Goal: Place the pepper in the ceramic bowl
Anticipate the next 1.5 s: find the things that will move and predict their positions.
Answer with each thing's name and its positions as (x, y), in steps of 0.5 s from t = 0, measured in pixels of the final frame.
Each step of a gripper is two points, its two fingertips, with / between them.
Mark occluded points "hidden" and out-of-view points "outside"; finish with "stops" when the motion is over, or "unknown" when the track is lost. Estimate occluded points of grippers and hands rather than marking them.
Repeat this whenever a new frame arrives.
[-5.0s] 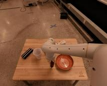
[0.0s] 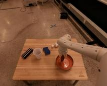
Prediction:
dark red pepper: (63, 58) (63, 58) (62, 58) (61, 62)
robot's right gripper: (63, 57)/(59, 57) (63, 57)/(59, 57) (65, 58)/(58, 57) (67, 58)/(56, 57)

